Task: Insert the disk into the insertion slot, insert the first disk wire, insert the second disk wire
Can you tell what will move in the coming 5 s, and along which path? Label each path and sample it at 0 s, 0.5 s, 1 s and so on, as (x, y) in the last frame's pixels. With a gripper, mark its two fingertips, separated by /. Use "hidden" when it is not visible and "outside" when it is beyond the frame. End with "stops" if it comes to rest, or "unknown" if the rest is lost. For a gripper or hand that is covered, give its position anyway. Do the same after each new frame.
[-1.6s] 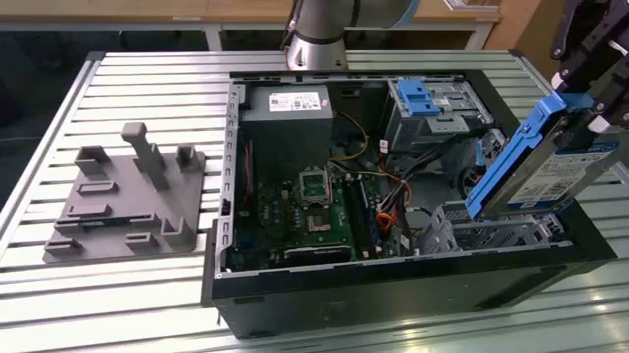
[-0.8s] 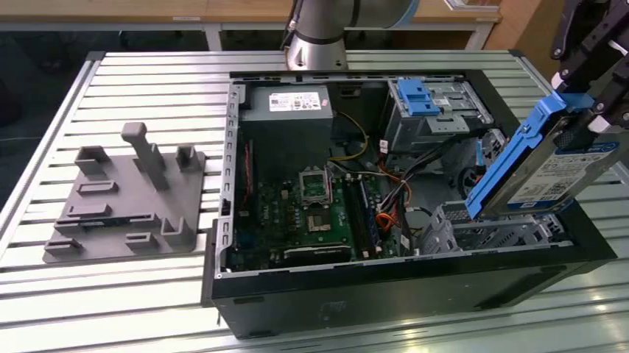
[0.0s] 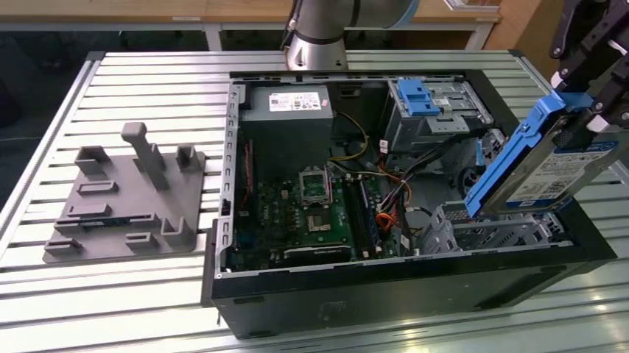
hard disk in blue caddy: (556, 155) (554, 152) (552, 149) (550, 147) (550, 147) (549, 146) (545, 145) (540, 144) stops
gripper: (545, 118)/(563, 141) (543, 116)/(561, 139) (541, 113)/(558, 136) (540, 110)/(556, 133) (540, 110)/(556, 133) (538, 109)/(554, 132) (533, 109)/(549, 131) (527, 108)/(543, 131) stops

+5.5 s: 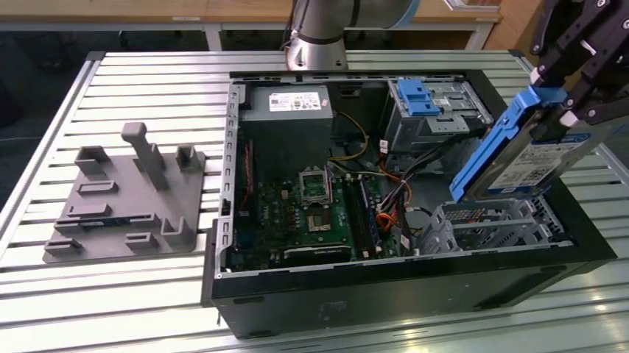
hard disk in blue caddy: (536, 146) (535, 147) (535, 148) (535, 149) (534, 151) (533, 152) (533, 153) (533, 154) (532, 155) stops
gripper: (524, 111)/(539, 133) (523, 112)/(538, 135) (523, 113)/(537, 136) (522, 115)/(537, 137) (521, 117)/(536, 139) (520, 119)/(534, 141) (520, 119)/(534, 141) (519, 120)/(534, 142) (519, 122)/(533, 144) stops

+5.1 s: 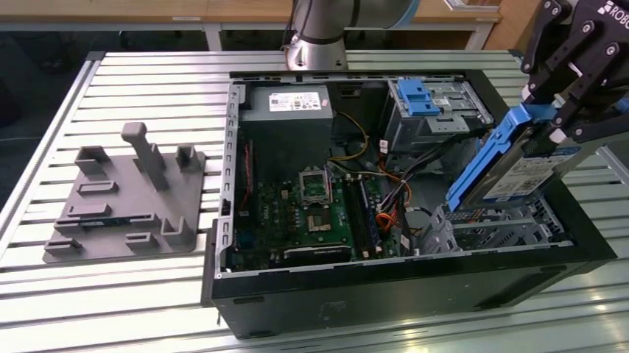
hard disk in blue caddy: (530, 159) (529, 160) (528, 162) (528, 164) (527, 166) (526, 168) (525, 171) (523, 173) (520, 176) (518, 179) (514, 184)
gripper: (516, 126)/(530, 148) (516, 128)/(530, 151) (515, 131)/(529, 153) (515, 133)/(529, 156) (515, 136)/(529, 158) (514, 139)/(528, 161) (513, 142)/(526, 164) (510, 145)/(523, 168) (508, 150)/(520, 172) (504, 155)/(516, 177) (500, 161)/(512, 183)

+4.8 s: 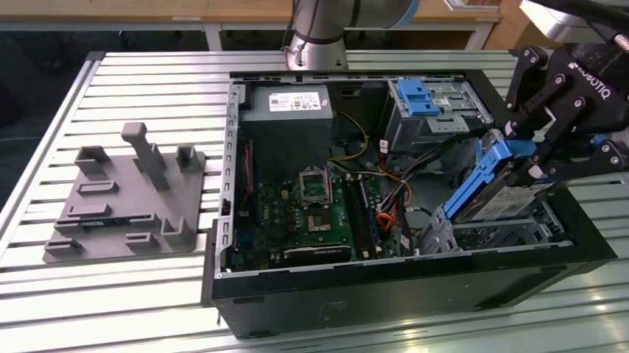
hard disk in blue caddy: (517, 180) (509, 189) (501, 197) (492, 205) (474, 225) (471, 229) stops
gripper: (501, 159)/(513, 181) (497, 165)/(509, 187) (493, 171)/(505, 192) (490, 171)/(504, 198) (488, 166)/(507, 203) (488, 166)/(507, 203) (488, 166)/(507, 203) (488, 166)/(507, 203) (489, 170)/(509, 205) (491, 177)/(514, 211) (492, 180)/(517, 213)

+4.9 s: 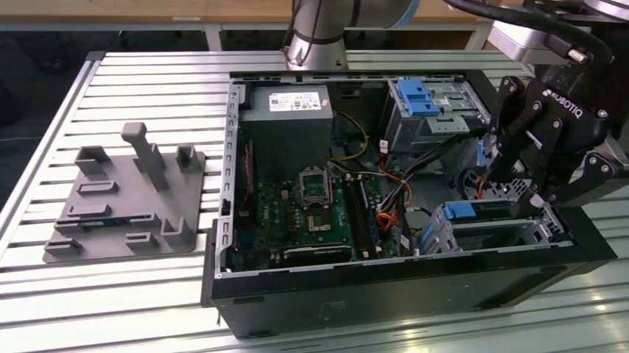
gripper: (493, 181)/(517, 215) (490, 172)/(514, 204) (502, 170)/(526, 201) (514, 171)/(540, 201) (511, 170)/(536, 199) (505, 162)/(528, 189) (503, 160)/(526, 186) (502, 163)/(523, 188) (498, 159)/(519, 182) (501, 159)/(521, 181) (502, 163)/(523, 185)

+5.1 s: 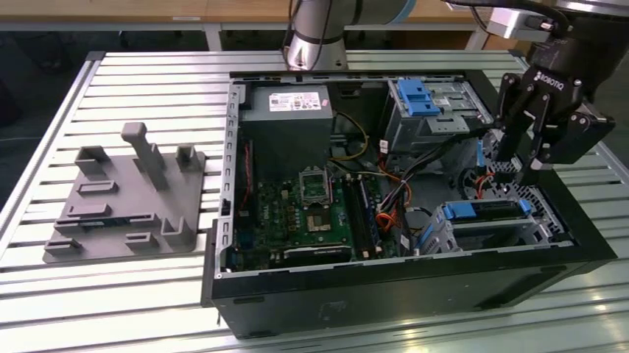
gripper: (502, 164)/(523, 186) (500, 166)/(521, 186) (498, 164)/(515, 180) (498, 165)/(515, 181) (501, 170)/(511, 179) (501, 172)/(511, 182) (501, 175)/(511, 184) (500, 174)/(510, 184) (502, 177)/(506, 181) stops

